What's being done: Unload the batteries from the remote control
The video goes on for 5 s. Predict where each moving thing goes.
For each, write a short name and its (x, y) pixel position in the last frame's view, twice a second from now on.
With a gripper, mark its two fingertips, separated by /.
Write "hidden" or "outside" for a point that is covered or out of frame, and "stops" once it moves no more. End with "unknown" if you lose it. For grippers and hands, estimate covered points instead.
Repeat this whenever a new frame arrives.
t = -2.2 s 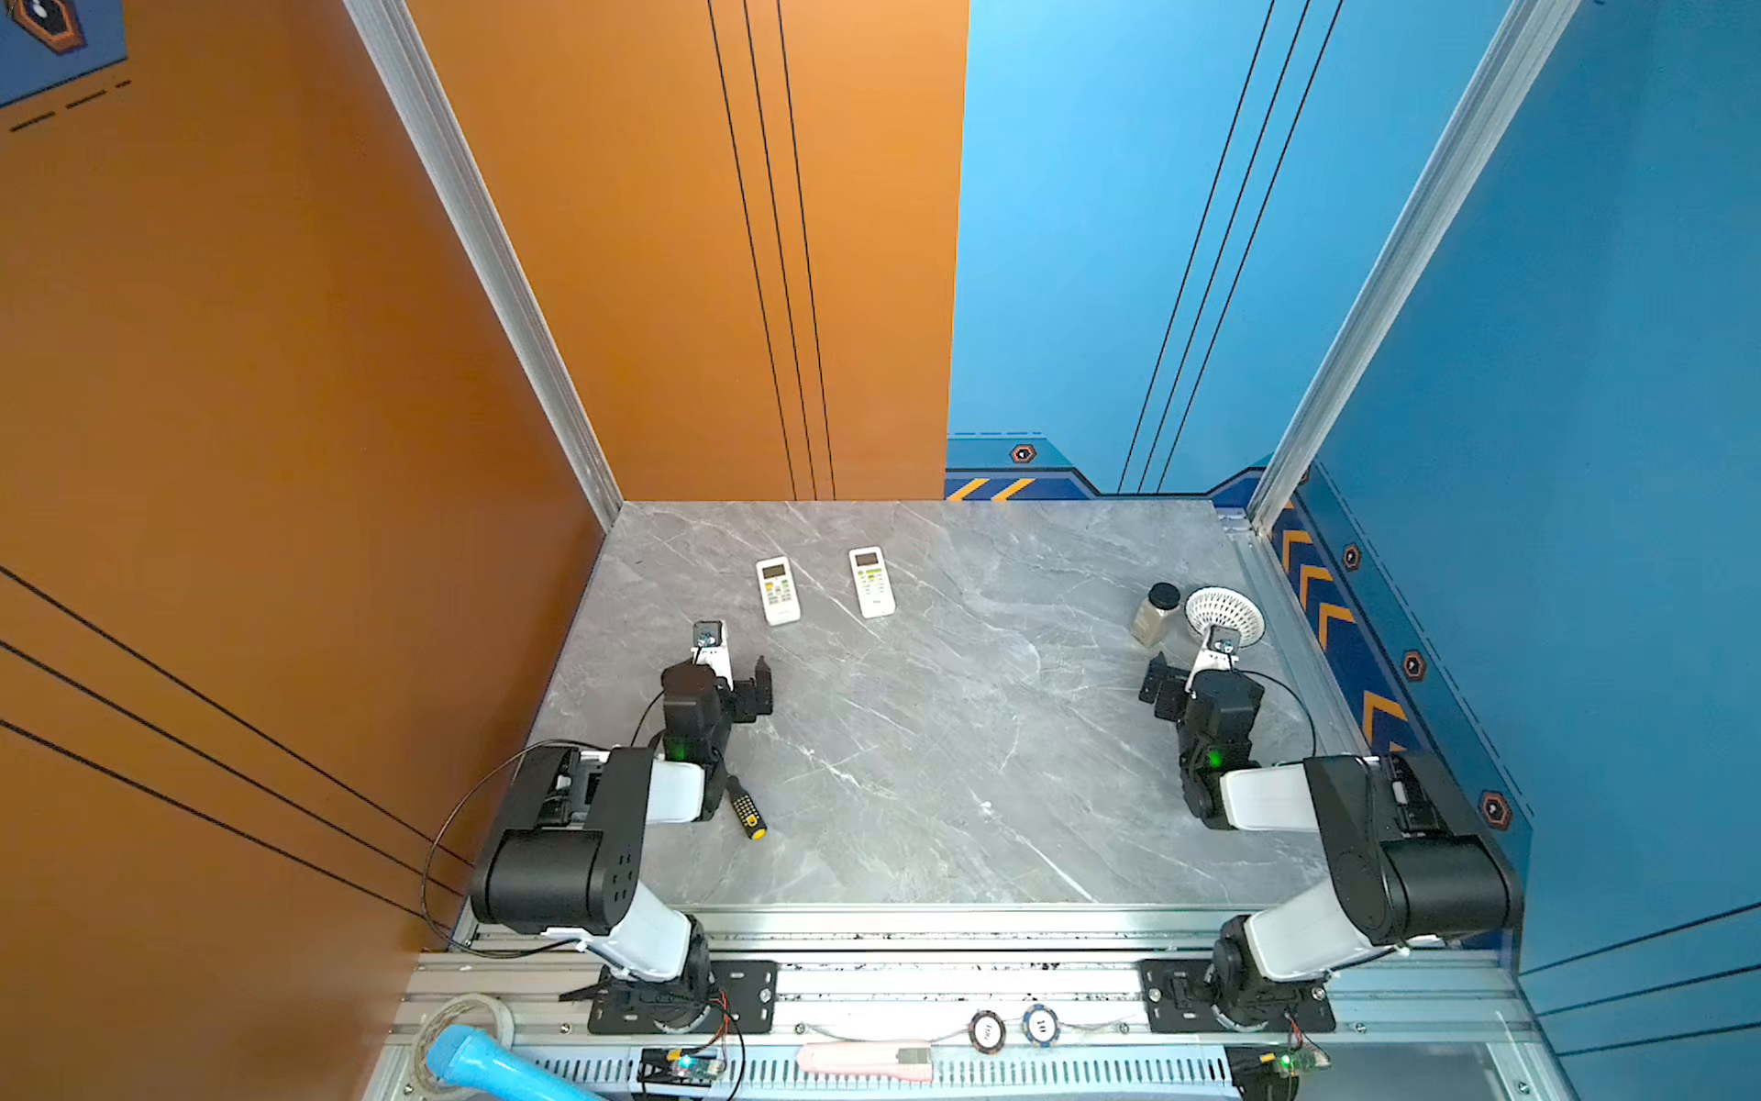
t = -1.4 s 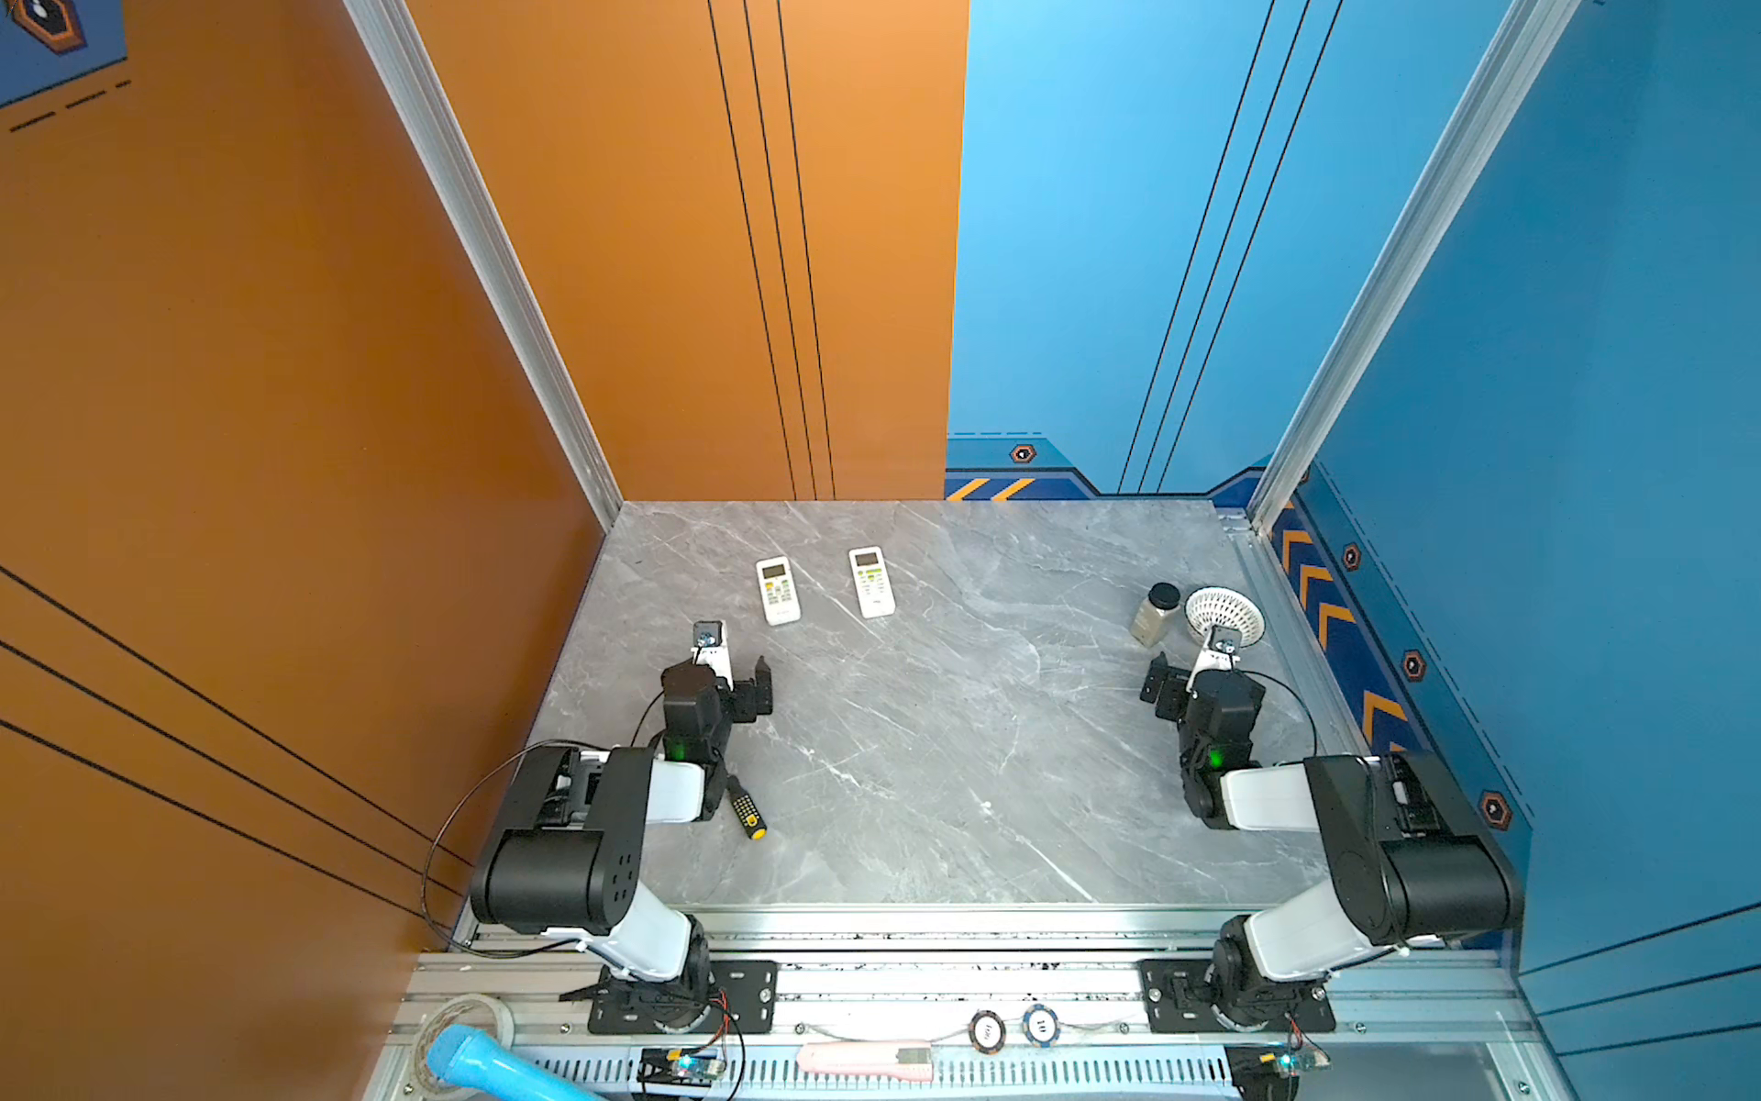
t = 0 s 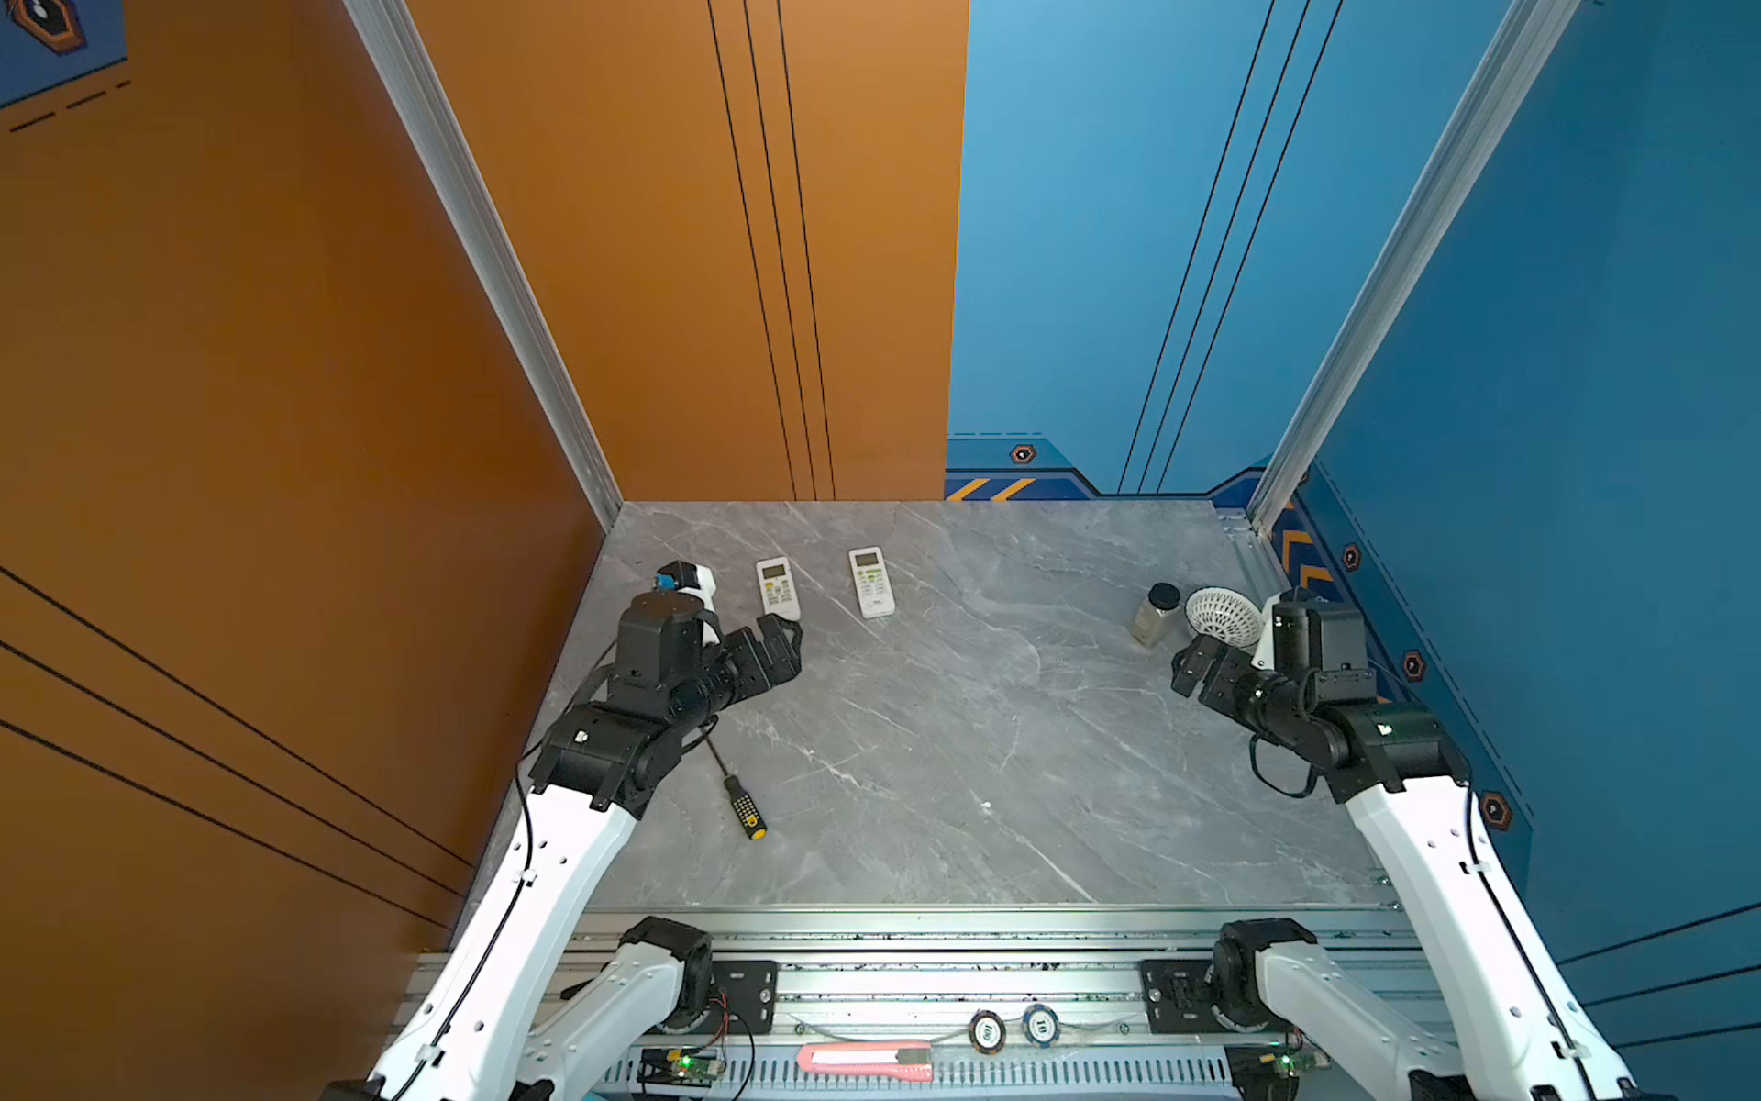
white remote control: (779, 589) (779, 589) hidden hidden (779, 589) (781, 589) (787, 589) (792, 589) (889, 567) (933, 587) (945, 596)
robot's left gripper: (734, 656)/(799, 629) (741, 695)/(809, 671) (699, 755)/(769, 719) (753, 631)/(816, 607) (757, 617)/(814, 604) (754, 606)/(800, 595) (764, 609)/(797, 601) (787, 607)/(816, 593) (907, 607)/(927, 578) (941, 623)/(959, 592) (957, 634)/(975, 604)
robot's right gripper: (1176, 659)/(1248, 696) (1145, 674)/(1215, 705) (1062, 675)/(1130, 688) (936, 648)/(1000, 643) (935, 643)/(1001, 636) (942, 672)/(1008, 665) (947, 681)/(1012, 676) (966, 669)/(1023, 676) (945, 633)/(979, 632) (953, 635)/(981, 634) (956, 627)/(967, 627)

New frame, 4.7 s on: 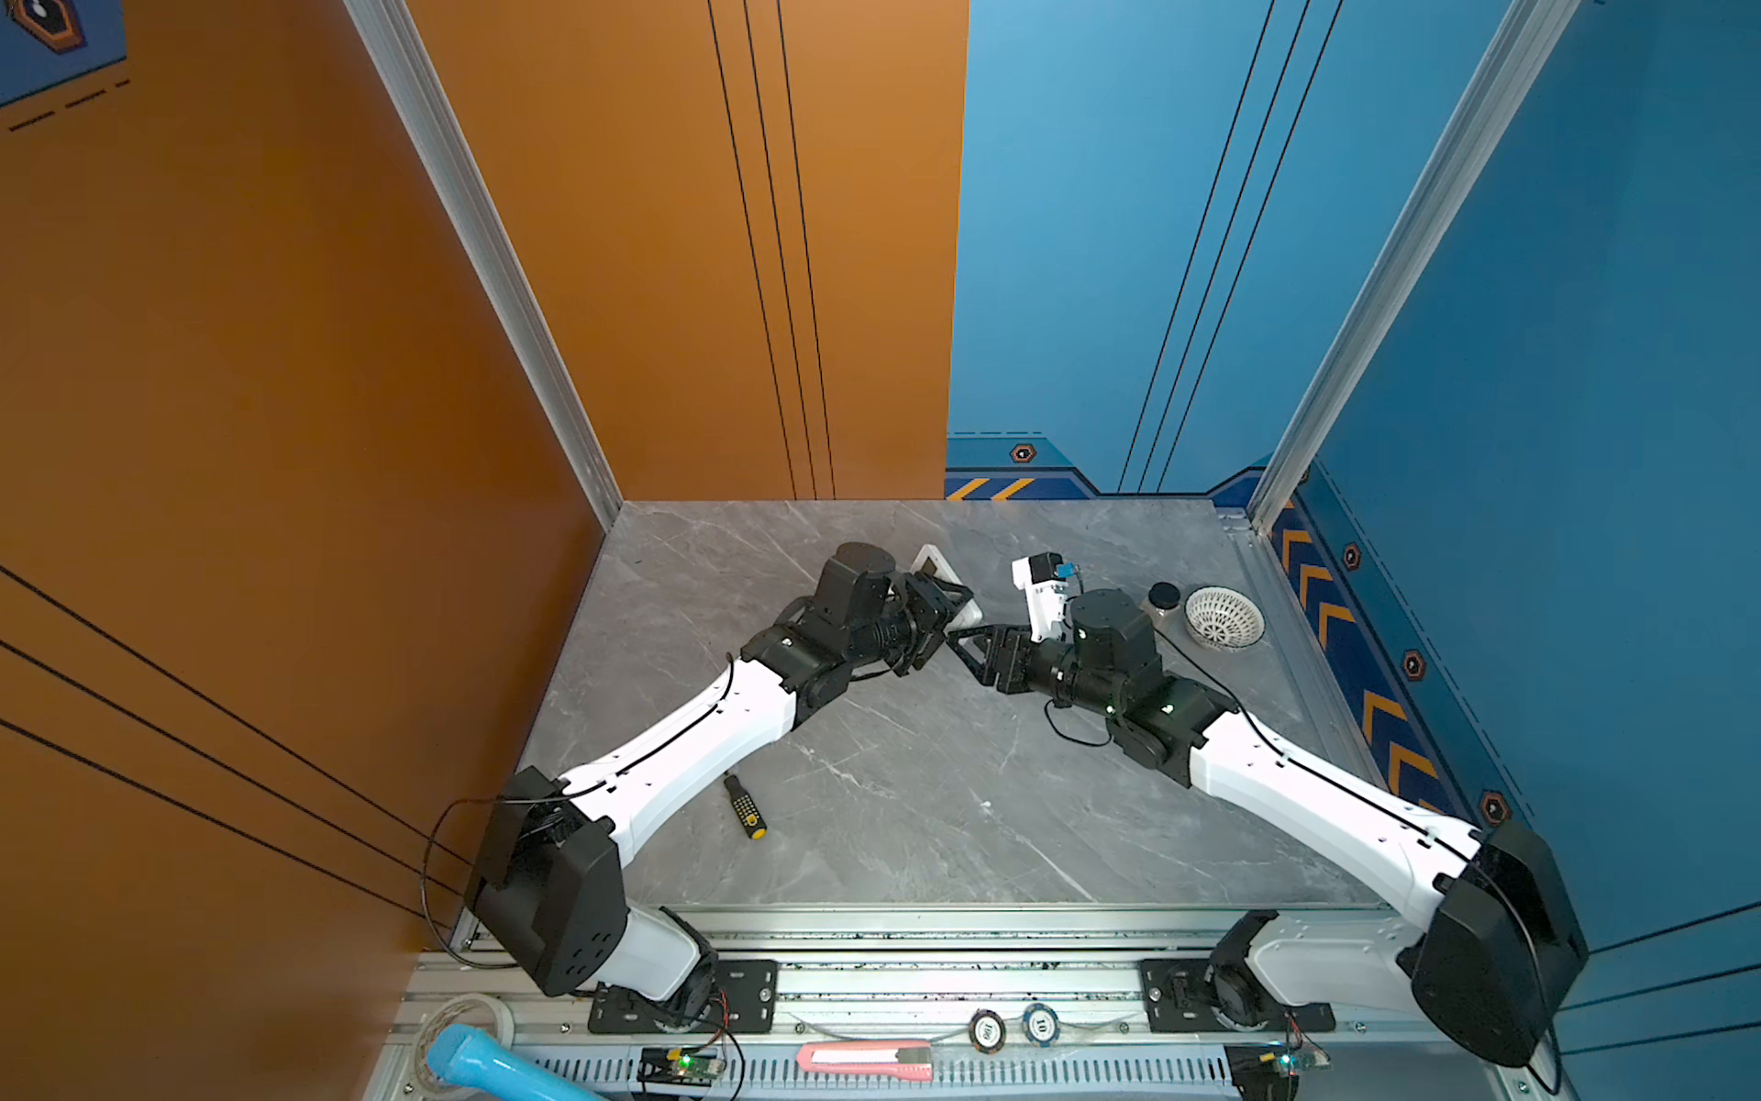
white remote control: (947, 586) (944, 603) (969, 646) (956, 673) (941, 693) (931, 694) (871, 694) stops
small white battery cover: hidden hidden hidden hidden hidden (960, 710) (901, 712) stops
robot's left gripper: (951, 626)/(969, 595) (949, 643)/(972, 602) (855, 621)/(893, 561) (911, 701)/(936, 649) (917, 698)/(929, 664) (905, 681)/(908, 670) (837, 679)/(842, 672) stops
robot's right gripper: (949, 638)/(975, 638) (957, 634)/(965, 634) (1015, 679)/(1025, 671) (992, 695)/(999, 685) (969, 719)/(974, 708) (956, 763)/(989, 688) (953, 646)/(994, 657) (900, 676)/(921, 702) (880, 693)/(892, 710) (888, 698)/(893, 707) (903, 708)/(915, 726)

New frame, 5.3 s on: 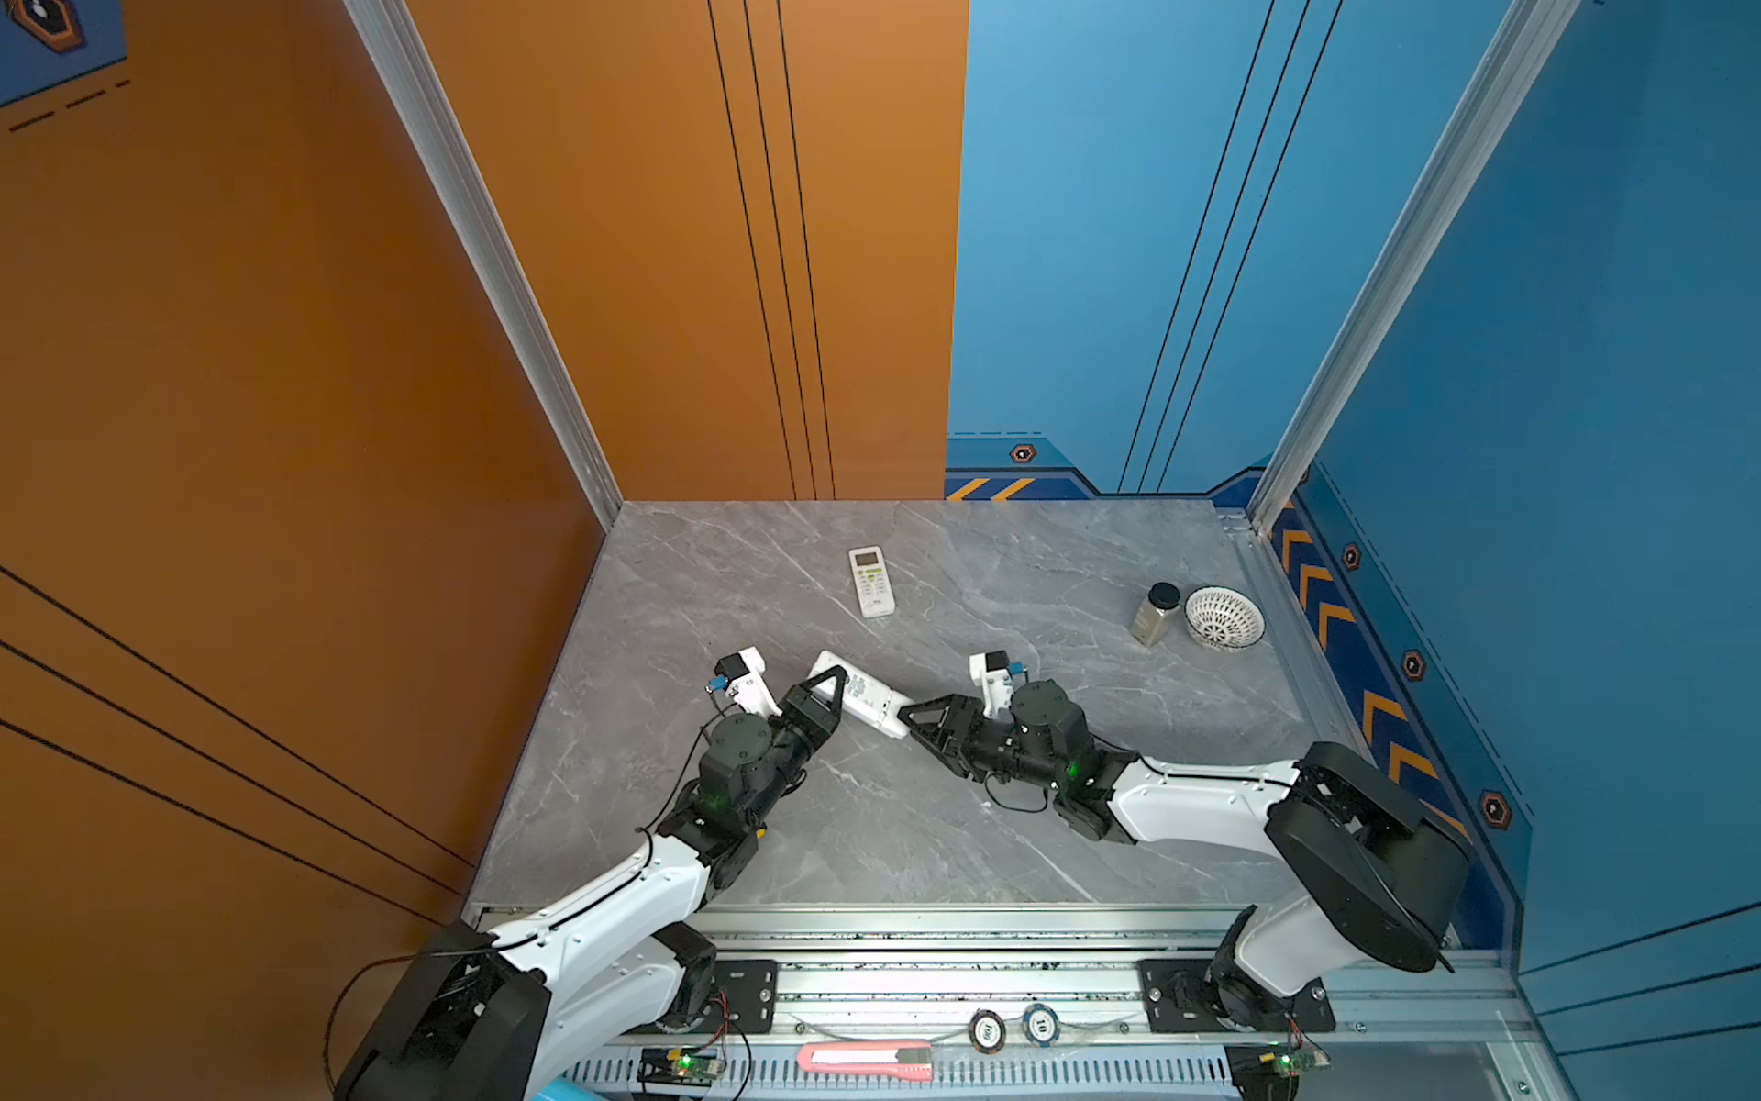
white remote control: (861, 694) (864, 693) (864, 694) (869, 710) (885, 729) (902, 737) (919, 744) stops
small white battery cover: (894, 716) (898, 713) (900, 710) hidden hidden hidden (985, 707) (985, 707) (985, 707) hidden hidden
black and yellow screwdriver: (735, 787) (735, 787) (735, 787) (735, 787) (735, 787) (735, 787) (735, 787) (735, 787) (735, 787) (746, 781) (795, 762)
robot's left gripper: (838, 677)/(843, 671) (839, 675)/(843, 670) (839, 675)/(844, 670) (848, 683)/(852, 678) (863, 723)/(869, 717) (874, 735)/(882, 725) (876, 772)/(907, 712) (751, 804)/(799, 742) (705, 821)/(759, 788) (744, 823)/(769, 807) (826, 786)/(840, 775)
robot's right gripper: (900, 714)/(913, 730) (895, 717)/(902, 728) (907, 705)/(912, 712) (931, 700)/(948, 719) (977, 712)/(1019, 737) (993, 707)/(1035, 733) (1026, 699)/(1066, 728) (1018, 708)/(1060, 733) (933, 761)/(981, 767) (886, 768)/(936, 767) (893, 799)/(939, 770)

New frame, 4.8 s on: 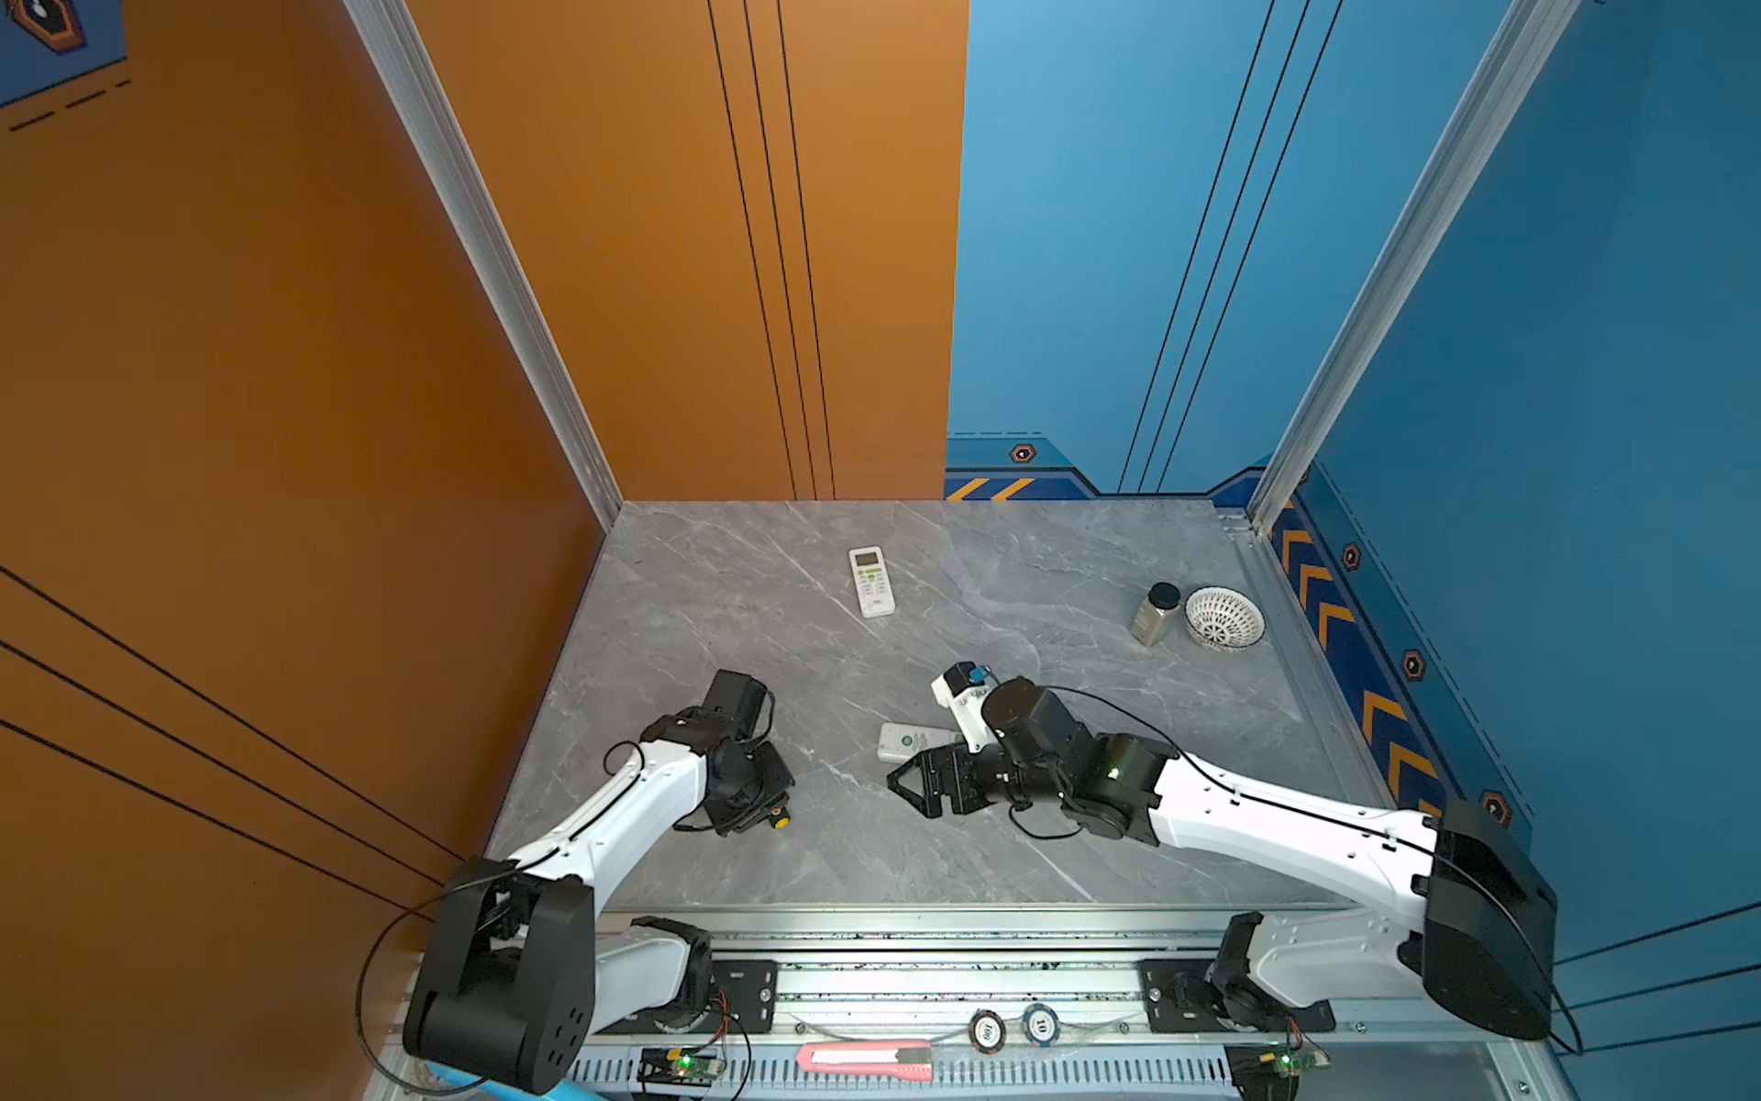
black and yellow screwdriver: (757, 776) (853, 742) (885, 744) (891, 746) (898, 739) (920, 745) (939, 773) (943, 784) (948, 775) (952, 746) (957, 716)
robot's left gripper: (770, 811)/(784, 801) (880, 766)/(893, 755) (906, 783)/(919, 773) (903, 786)/(917, 777) (899, 787)/(932, 768) (846, 752)/(890, 711) (856, 740)/(886, 704) (900, 724)/(916, 702) (911, 719)/(912, 717) (916, 679)/(915, 676) (912, 676)/(912, 674)
robot's right gripper: (890, 783)/(939, 768) (925, 731)/(968, 729) (895, 738)/(928, 750) (882, 743)/(892, 747) (892, 736)/(896, 739) (918, 741)/(922, 744) (934, 767)/(938, 770) (932, 775)/(936, 778) (979, 671)/(1022, 666) (981, 688)/(1016, 647) (941, 753)/(981, 712)

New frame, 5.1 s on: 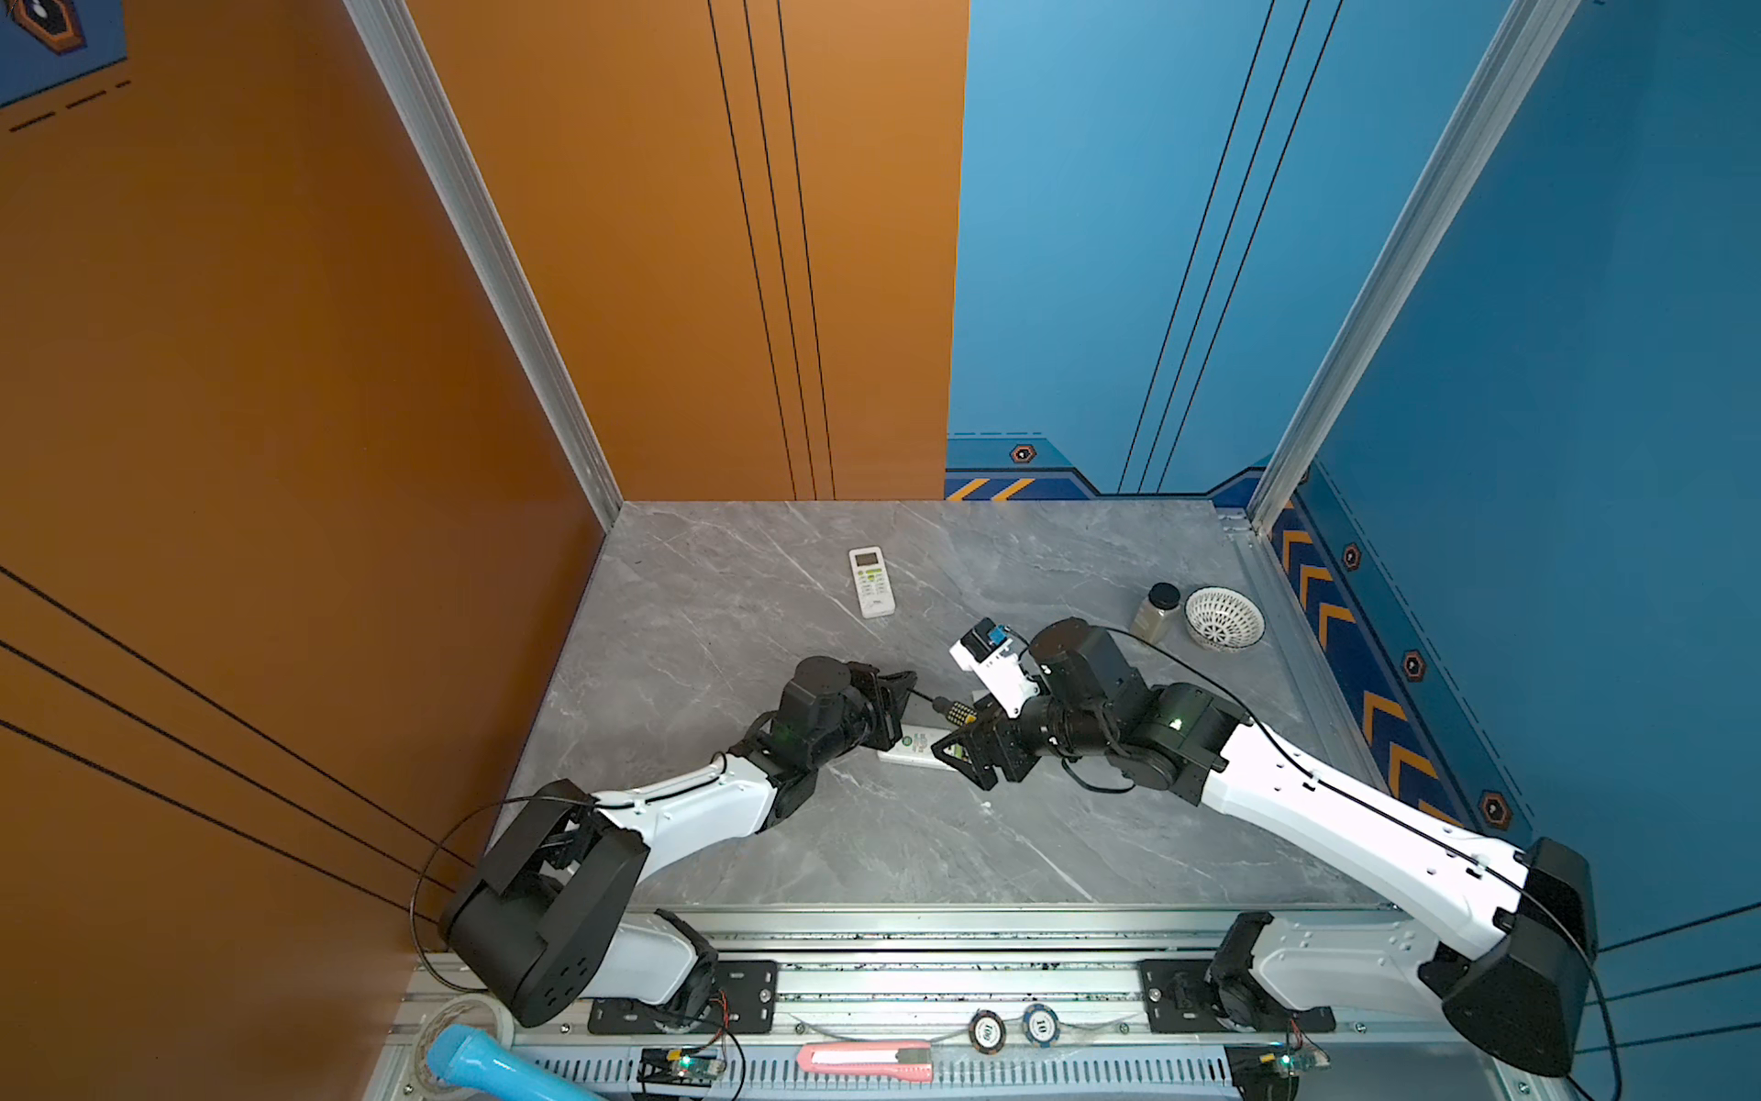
black and yellow screwdriver: (957, 710) (958, 709) (960, 705) (1003, 713) (1073, 727) (1084, 732) (1076, 735) (1065, 746) (1047, 756) stops
robot's left gripper: (912, 676)/(912, 674) (914, 677)/(914, 675) (911, 675)/(911, 673) (822, 666)/(818, 602) (815, 655)/(879, 672) (864, 714)/(884, 775) (891, 708)/(898, 766) (904, 732)/(907, 763) (898, 735)/(903, 774) (901, 739)/(908, 787) (894, 703)/(906, 766)
robot's right gripper: (935, 750)/(976, 710) (928, 733)/(961, 709) (948, 713)/(962, 706) (1019, 714)/(1035, 710) (1048, 729)/(1067, 731) (1056, 736)/(1075, 740) (1047, 737)/(1066, 741) (1041, 756)/(1060, 761) (1007, 760)/(1026, 764) stops

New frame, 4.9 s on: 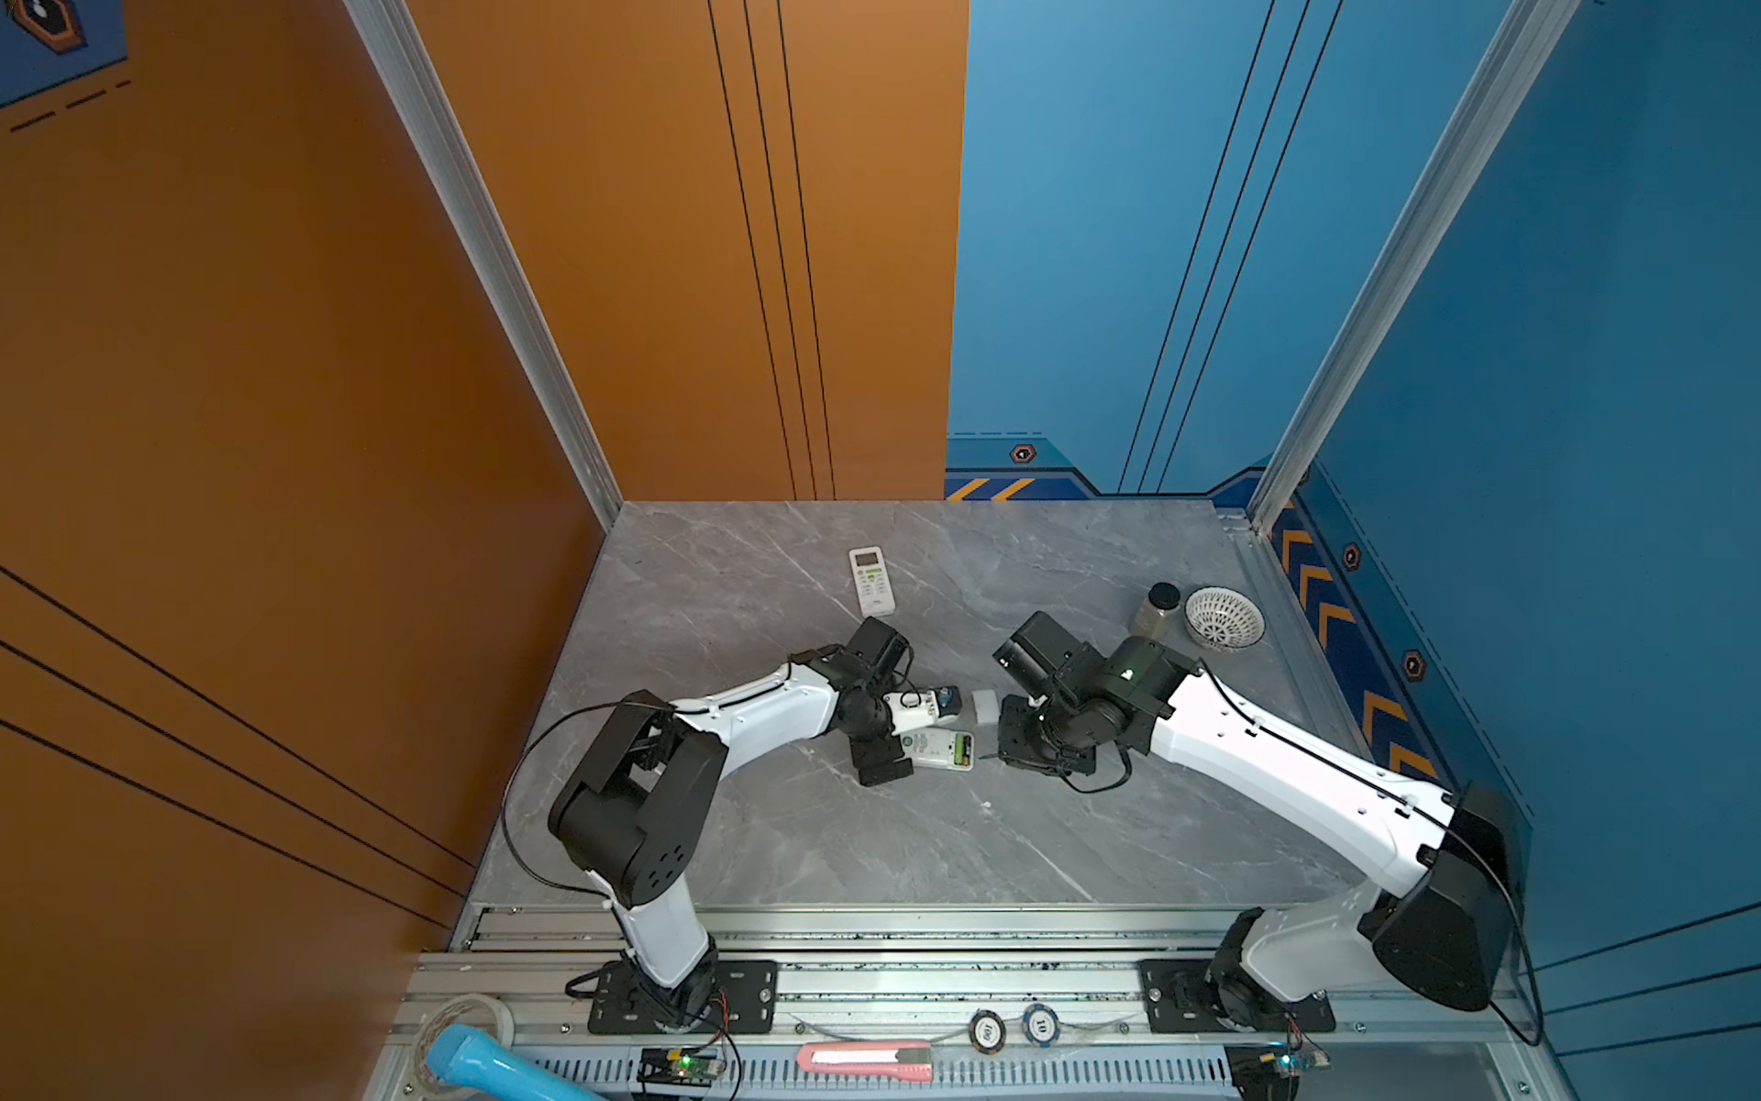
robot's left gripper: (892, 713)/(904, 773) (898, 731)/(905, 784) (905, 751)/(909, 786) stops

